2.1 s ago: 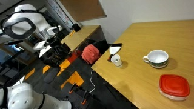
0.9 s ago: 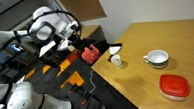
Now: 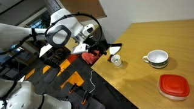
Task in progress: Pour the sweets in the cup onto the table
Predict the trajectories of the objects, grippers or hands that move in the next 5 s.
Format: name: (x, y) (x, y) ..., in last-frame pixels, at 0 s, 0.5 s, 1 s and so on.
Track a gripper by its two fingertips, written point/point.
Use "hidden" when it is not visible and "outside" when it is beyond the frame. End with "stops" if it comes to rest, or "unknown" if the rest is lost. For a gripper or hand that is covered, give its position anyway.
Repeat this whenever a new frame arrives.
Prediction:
white paper cup: (117, 61) (117, 61) (117, 61) (117, 61) (117, 61) (117, 61) (117, 61) (118, 60) (120, 60) (121, 57) (122, 55)
gripper: (106, 54)/(97, 55) (112, 53)/(103, 54) (122, 57)/(112, 57) (123, 54)/(114, 55) (124, 54)/(115, 56) (126, 56)/(117, 57) (126, 58)/(119, 58) (124, 58)/(122, 58) (123, 56)/(123, 56) (123, 52)/(122, 52) (122, 50)/(122, 50)

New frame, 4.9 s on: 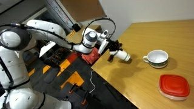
white paper cup: (122, 55) (122, 56) (122, 54) (119, 53) (120, 58) (121, 63) (122, 67) (123, 68) (124, 68) (125, 66) (126, 64)
gripper: (122, 50)/(122, 50) (122, 51)/(122, 51) (121, 49)/(120, 49) (116, 49)/(116, 50) (117, 57)/(117, 57) (117, 59)/(118, 60) (119, 63)/(119, 63) (120, 63)/(120, 64) (119, 63)/(119, 63) (119, 62)/(119, 62) (122, 59)/(122, 60)

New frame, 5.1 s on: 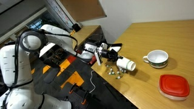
white paper cup: (126, 64) (126, 57) (126, 51) (126, 52) (128, 48) (131, 45) (132, 43) (134, 45) (137, 48) (139, 48) (141, 48)
gripper: (123, 59)/(123, 59) (123, 53)/(123, 53) (123, 48)/(123, 48) (123, 49)/(123, 49) (130, 46)/(130, 46) (133, 43)/(132, 43) (134, 42)/(134, 42) (137, 44)/(136, 44) (139, 46)/(139, 46) (142, 47)/(141, 47) (142, 44)/(136, 42)

